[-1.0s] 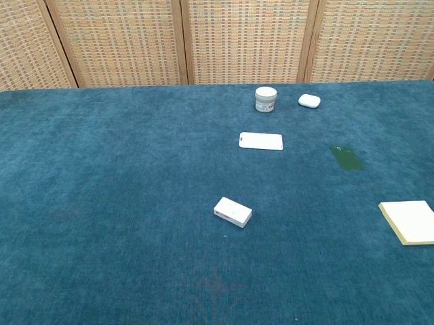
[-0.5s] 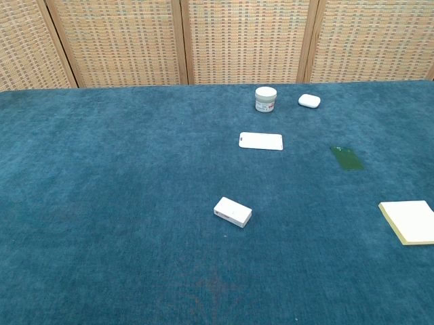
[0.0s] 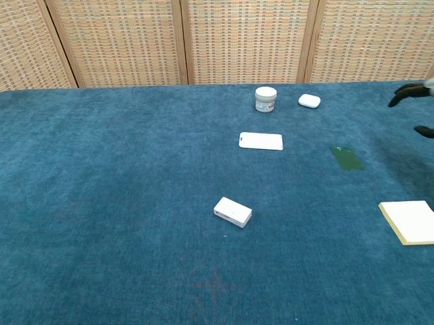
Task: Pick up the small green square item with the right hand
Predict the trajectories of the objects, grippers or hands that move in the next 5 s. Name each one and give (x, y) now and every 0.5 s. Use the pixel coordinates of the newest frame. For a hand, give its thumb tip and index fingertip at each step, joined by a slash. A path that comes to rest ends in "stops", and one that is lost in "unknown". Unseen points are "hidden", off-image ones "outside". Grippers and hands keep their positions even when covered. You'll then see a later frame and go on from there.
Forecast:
five-fingered robot hand: (414, 128)/(389, 106) (371, 125)/(357, 127) (354, 135)/(341, 141) (359, 139)/(348, 147) (350, 146)/(348, 167) (356, 134)/(333, 114) (356, 143)/(348, 137) (351, 148)/(348, 143) (352, 152)/(352, 148) (352, 149)/(353, 146) (354, 145)/(354, 142)

